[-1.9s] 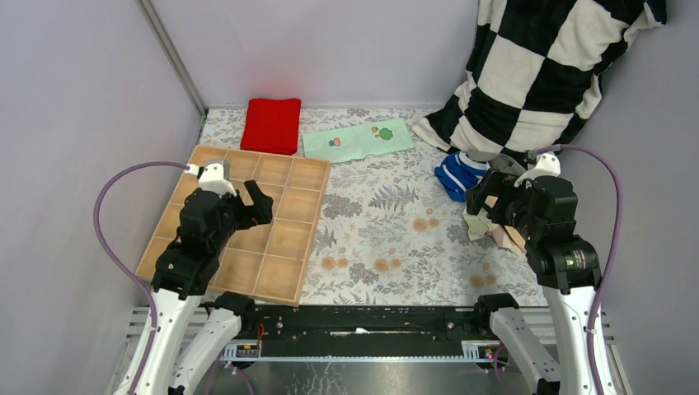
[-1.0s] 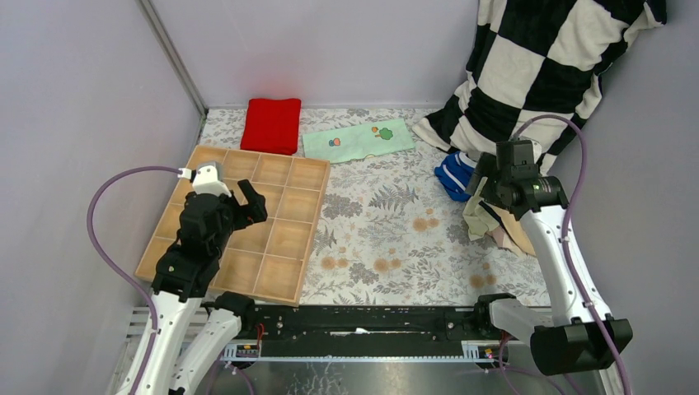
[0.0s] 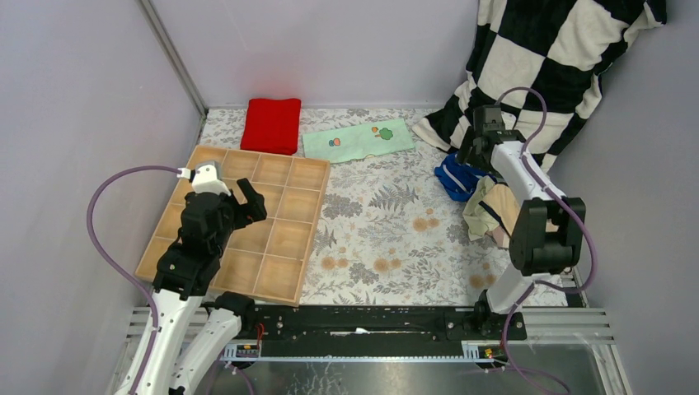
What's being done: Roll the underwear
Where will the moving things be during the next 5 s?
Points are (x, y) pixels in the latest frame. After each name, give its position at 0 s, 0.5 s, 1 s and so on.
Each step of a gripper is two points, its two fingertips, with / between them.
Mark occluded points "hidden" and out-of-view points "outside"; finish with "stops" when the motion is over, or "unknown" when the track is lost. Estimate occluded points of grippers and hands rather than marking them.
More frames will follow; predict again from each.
blue underwear: (461, 177) (461, 177) (461, 177) (467, 166) (399, 187) (388, 253) (396, 253) (396, 253) (395, 252) (388, 244) (380, 237)
robot's left gripper: (229, 204)/(261, 196) (229, 204)/(261, 196) (230, 204)/(262, 196) (228, 203)/(260, 197) (228, 202)/(260, 196) (232, 201)/(264, 195) (282, 212)/(309, 211) (333, 271)/(361, 275) (347, 281)/(368, 280) (348, 251)/(348, 251) (331, 224)/(331, 224)
robot's right gripper: (466, 164)/(494, 174) (473, 167)/(495, 171) (481, 167)/(481, 167) (476, 127)/(476, 127) (416, 148)/(416, 148) (418, 204)/(418, 204) (434, 194)/(457, 201) (433, 226)/(456, 237) (432, 238)/(446, 245) (432, 232)/(433, 232) (423, 226)/(443, 235)

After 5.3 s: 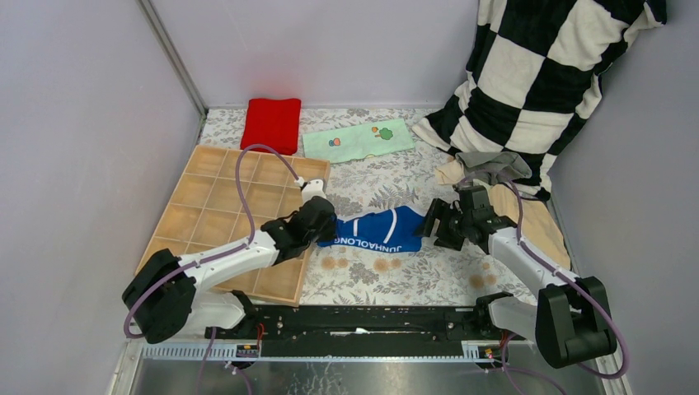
blue underwear: (375, 231) (375, 231) (378, 233) (383, 228) (385, 218) stops
robot's left gripper: (333, 226)/(334, 226) (336, 225)/(336, 225) (334, 232)/(334, 232) (345, 203)/(345, 203) (332, 186)/(354, 184) (320, 210)/(344, 208) (324, 226)/(348, 225) (321, 222)/(345, 219) (328, 230)/(343, 229) (327, 231)/(342, 229) (324, 225)/(337, 224)
robot's right gripper: (414, 233)/(433, 242) (412, 236)/(414, 237) (427, 255)/(427, 255) (430, 232)/(431, 233) (429, 208)/(445, 218) (428, 227)/(445, 237) (427, 232)/(441, 241) stops

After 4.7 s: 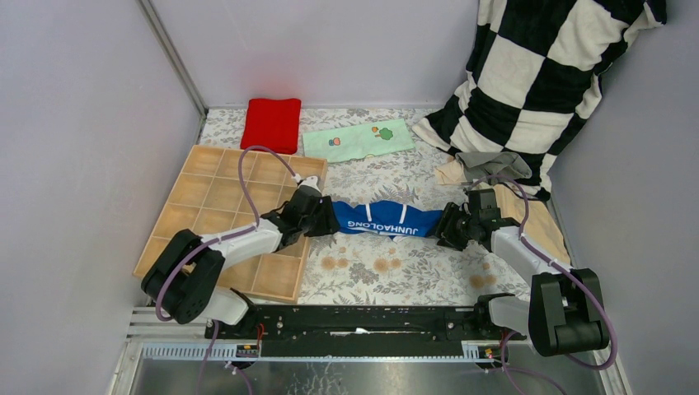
blue underwear: (384, 219) (384, 219) (384, 219) (384, 219) (384, 219) (385, 211) (389, 186) (392, 178) (394, 217) (393, 229) (393, 233)
robot's left gripper: (324, 226)/(338, 224) (327, 226)/(336, 225) (331, 226)/(331, 226) (330, 224)/(330, 224) (330, 222)/(330, 222) (331, 198)/(331, 198) (331, 156)/(331, 156) (330, 218)/(330, 218) (333, 235)/(333, 235) (332, 235)/(332, 235) (320, 236)/(334, 233)
robot's right gripper: (426, 235)/(437, 242) (426, 235)/(437, 242) (425, 236)/(437, 244) (425, 235)/(436, 241) (425, 234)/(429, 236) (432, 220)/(432, 220) (441, 174)/(441, 174) (443, 233)/(443, 233) (441, 258)/(441, 258) (441, 259)/(443, 261) (440, 251)/(449, 259)

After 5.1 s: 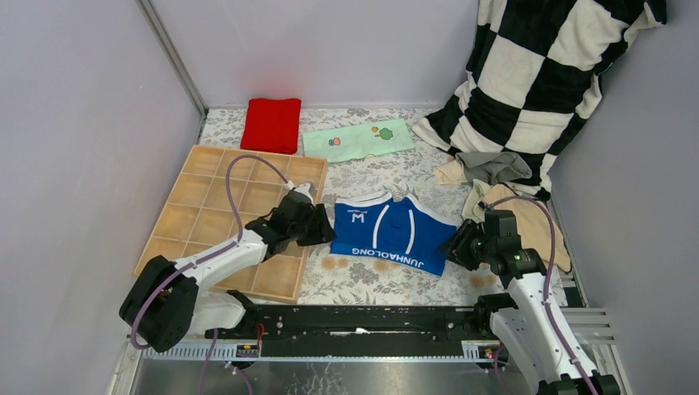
robot's left gripper: (322, 237)/(336, 235) (324, 242)/(337, 240) (325, 239)/(336, 236) (326, 239)/(337, 236) (326, 239)/(337, 236) (332, 238)/(337, 237) (329, 239)/(340, 236) (331, 248)/(341, 246) (333, 248)/(334, 248) (329, 236)/(329, 236) (338, 241)/(338, 241)
robot's right gripper: (437, 249)/(446, 256) (385, 218)/(396, 221) (331, 201)/(342, 202) (333, 204)/(342, 203) (337, 206)/(341, 206) (339, 206)/(339, 206) (339, 205)/(339, 205) (339, 205)/(339, 205) (339, 205)/(339, 205) (336, 193)/(336, 193) (360, 188)/(360, 188)

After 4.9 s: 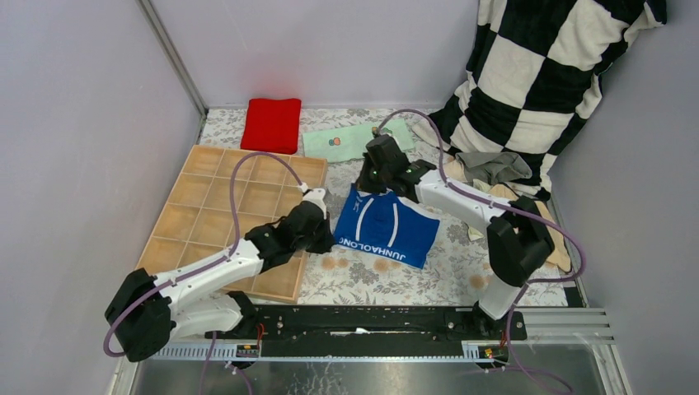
blue underwear: (386, 227) (397, 230) (405, 231) (407, 231) stops
robot's left gripper: (335, 241)/(335, 241) (366, 242)/(366, 242) (395, 252)/(395, 252) (407, 256)/(407, 256) (418, 258)/(418, 258) (418, 262)/(418, 262) (423, 260)/(424, 260) (423, 260)/(429, 263) (406, 241)/(419, 245) (384, 239)/(396, 242) (379, 238)/(392, 241)
robot's right gripper: (355, 186)/(355, 186) (382, 192)/(382, 192) (406, 194)/(406, 194) (421, 201)/(421, 201) (426, 207)/(426, 207) (428, 213)/(428, 213) (430, 217)/(430, 217) (430, 219)/(430, 219) (437, 219)/(437, 219) (445, 220)/(453, 224) (424, 218)/(426, 219)

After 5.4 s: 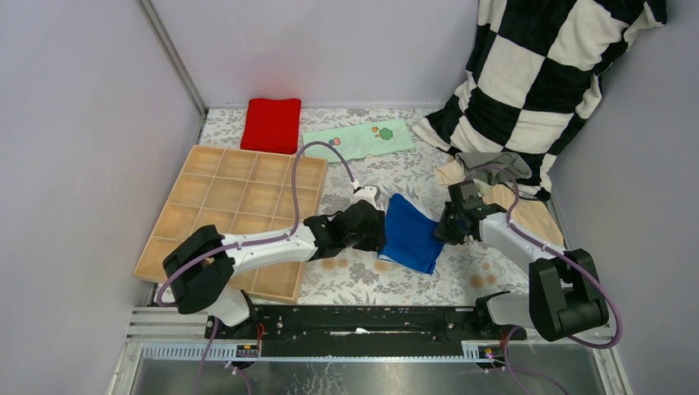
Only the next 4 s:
robot's left gripper: (371, 237)/(385, 240) (359, 238)/(380, 239) (372, 245)/(392, 246) (381, 249)/(385, 249) (369, 244)/(372, 244) (354, 239)/(371, 241) (387, 252)/(406, 259) (403, 256)/(424, 264) (407, 258)/(428, 266)

